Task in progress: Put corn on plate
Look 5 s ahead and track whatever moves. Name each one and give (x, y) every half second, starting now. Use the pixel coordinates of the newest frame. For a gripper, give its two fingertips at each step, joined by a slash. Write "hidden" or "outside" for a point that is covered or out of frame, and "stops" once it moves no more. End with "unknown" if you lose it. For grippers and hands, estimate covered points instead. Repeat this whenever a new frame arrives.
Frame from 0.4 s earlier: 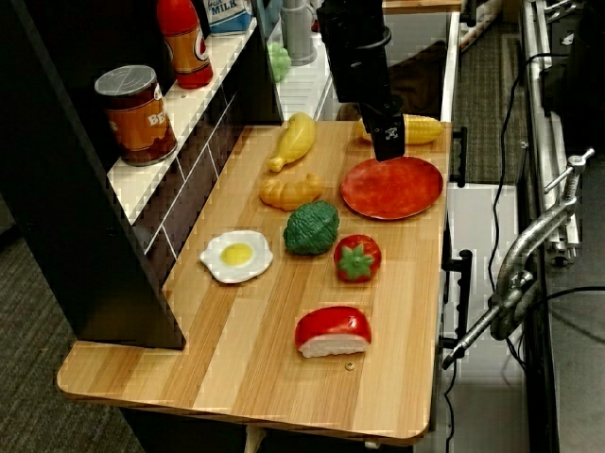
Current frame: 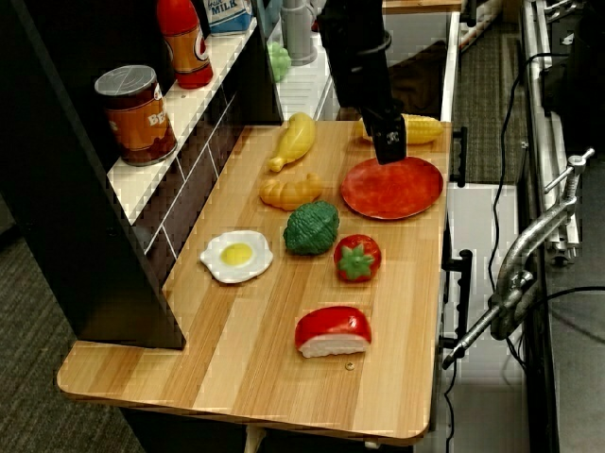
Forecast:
yellow corn cob: (399, 128) (399, 128) (399, 128) (399, 128) (399, 128) (399, 128) (399, 128) (399, 128) (399, 128) (394, 132) (379, 107)
black robot gripper: (392, 160)/(384, 134) (417, 145)/(408, 118) (442, 129)/(433, 103) (452, 126)/(442, 97) (451, 131)/(441, 99) (449, 132)/(439, 99) (448, 132)/(438, 100) (437, 137)/(428, 104) (419, 146)/(413, 110) (416, 151)/(411, 119) (403, 126)/(396, 97)

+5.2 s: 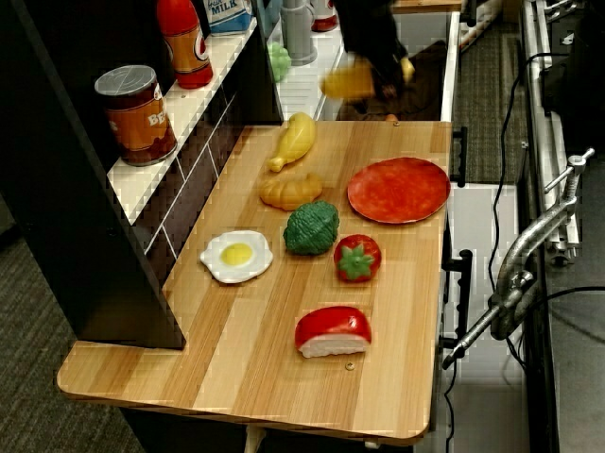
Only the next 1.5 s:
yellow corn cob: (366, 79) (379, 115) (392, 148) (404, 180)
black robot gripper: (391, 97)/(382, 70) (404, 137)/(395, 105) (417, 167)/(407, 134) (428, 181)/(419, 152)

